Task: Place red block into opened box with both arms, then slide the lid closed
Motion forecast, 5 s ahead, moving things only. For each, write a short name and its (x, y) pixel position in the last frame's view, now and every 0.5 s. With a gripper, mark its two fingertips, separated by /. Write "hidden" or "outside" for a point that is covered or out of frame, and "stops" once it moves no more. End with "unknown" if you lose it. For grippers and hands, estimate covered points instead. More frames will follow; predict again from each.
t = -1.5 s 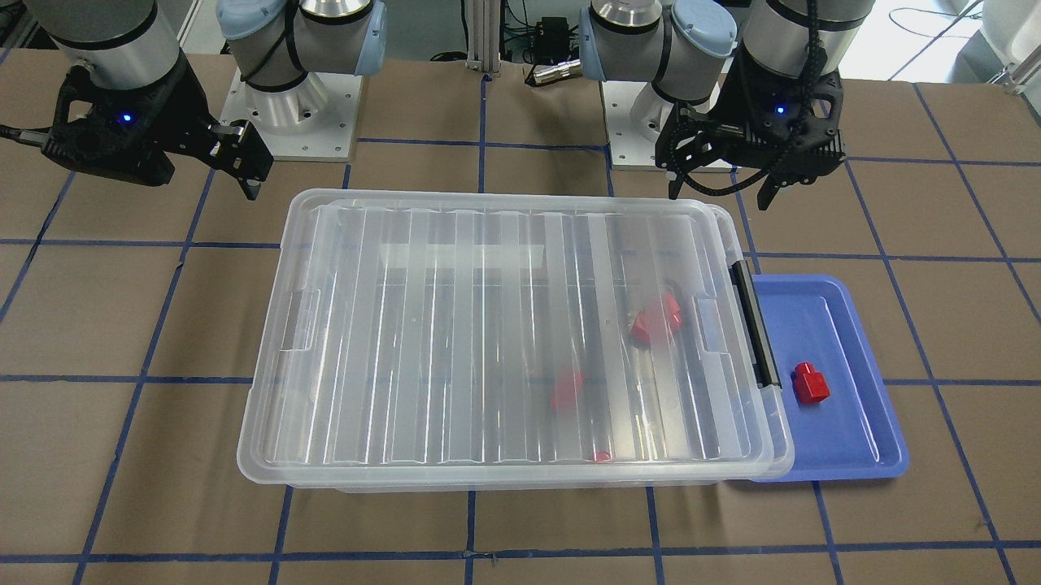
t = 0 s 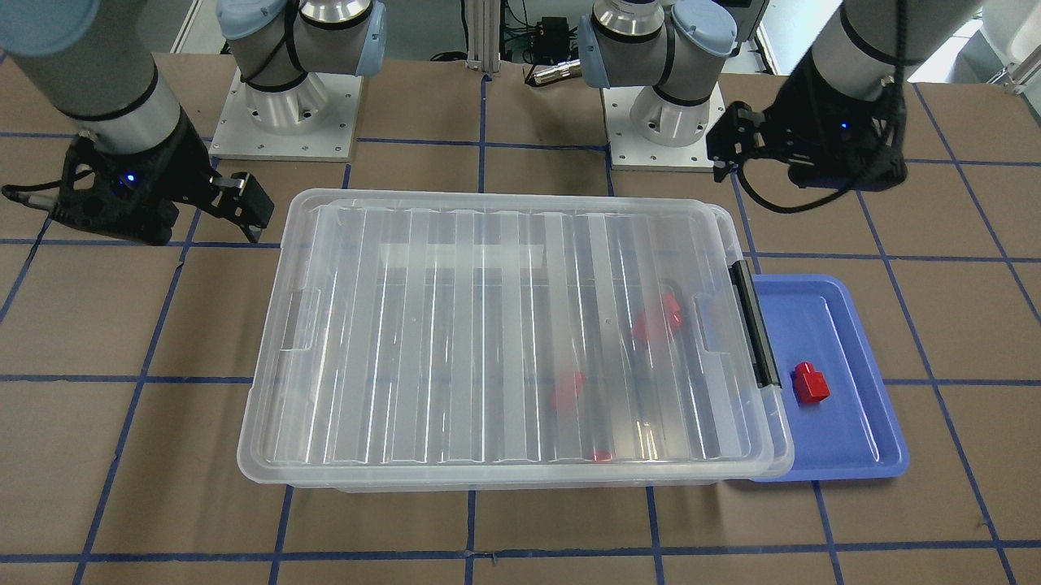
red block: (810, 384) (810, 384) (810, 384) (810, 384) (810, 384) (813, 384) (816, 385) (788, 372) (757, 359) (726, 345) (695, 351)
clear plastic lid: (511, 333) (511, 333) (511, 333) (511, 333) (509, 333) (495, 333) (481, 333) (443, 332) (403, 330) (363, 328) (349, 328)
robot's left gripper: (796, 183)/(721, 177) (861, 281)/(795, 279) (863, 345)/(804, 338) (849, 371)/(793, 362) (841, 383)/(787, 378) (832, 381)/(782, 383) (819, 382)/(796, 383) (836, 363)/(815, 364) (855, 353)/(829, 352) (743, 337)/(717, 335) (682, 347)/(658, 347)
robot's right gripper: (253, 231)/(176, 215) (258, 287)/(184, 272) (275, 307)/(202, 295) (291, 314)/(220, 304) (286, 317)/(215, 306) (282, 319)/(211, 308) (258, 319)/(186, 309) (206, 318)/(132, 309) (167, 315)/(88, 309) (130, 309)/(48, 306) (104, 306)/(20, 303)

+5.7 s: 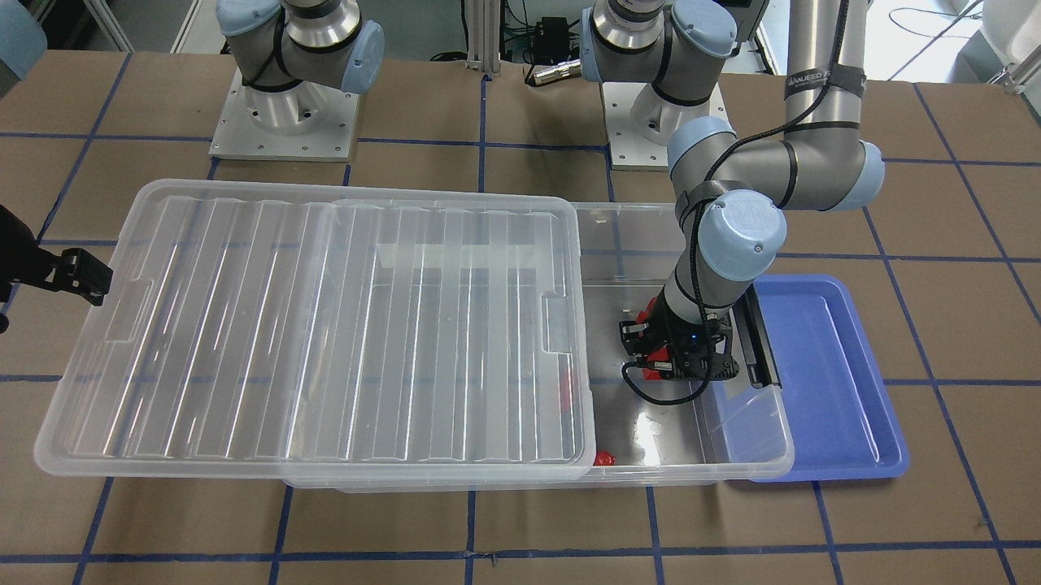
clear plastic lid: (335, 327) (335, 327) (335, 327) (335, 327) (335, 327) (335, 327) (340, 327) (369, 330) (429, 333) (482, 335) (494, 334)
robot's left gripper: (662, 358)/(640, 358) (659, 364)/(635, 364) (685, 367)/(631, 366) (716, 316)/(645, 315) (752, 233)/(672, 230) (732, 202)/(652, 195) (728, 195)/(649, 187) (734, 192)/(655, 185) (735, 195)/(656, 188) stops
robot's right gripper: (95, 294)/(8, 290) (93, 277)/(4, 272) (92, 275)/(4, 270) (88, 277)/outside (69, 286)/outside (64, 291)/outside (83, 297)/(3, 288) (120, 304)/(41, 296) (180, 311)/(102, 301) (238, 311)/(162, 302) (262, 310)/(188, 303)

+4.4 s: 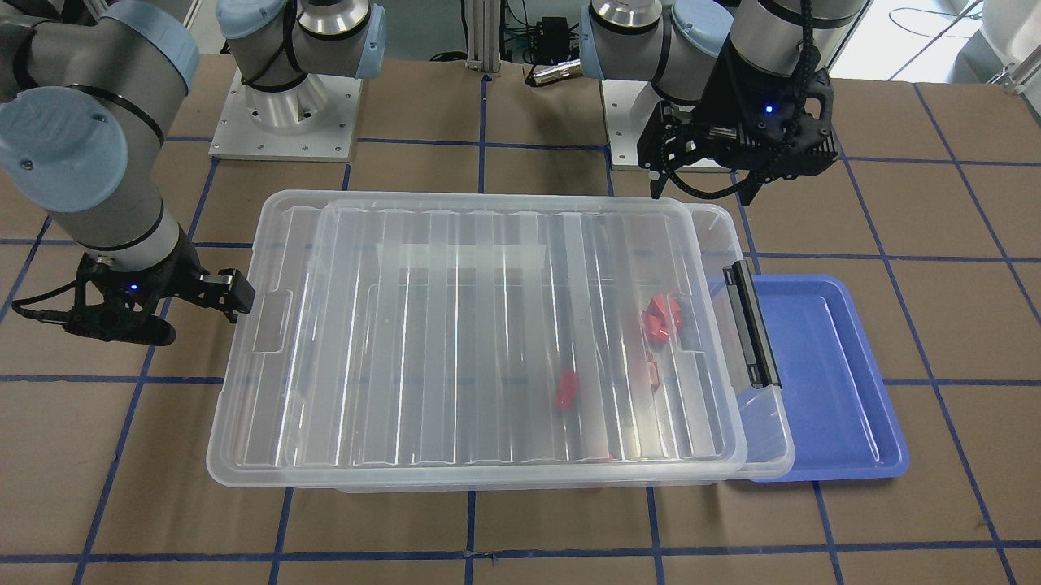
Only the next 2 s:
clear plastic lid: (480, 335) (492, 334) (505, 334) (514, 333) (514, 333)
robot's right gripper: (229, 311)/(154, 302) (261, 310)/(186, 303) (253, 307)/(177, 299) (235, 268)/(153, 255) (261, 211)/(181, 201)

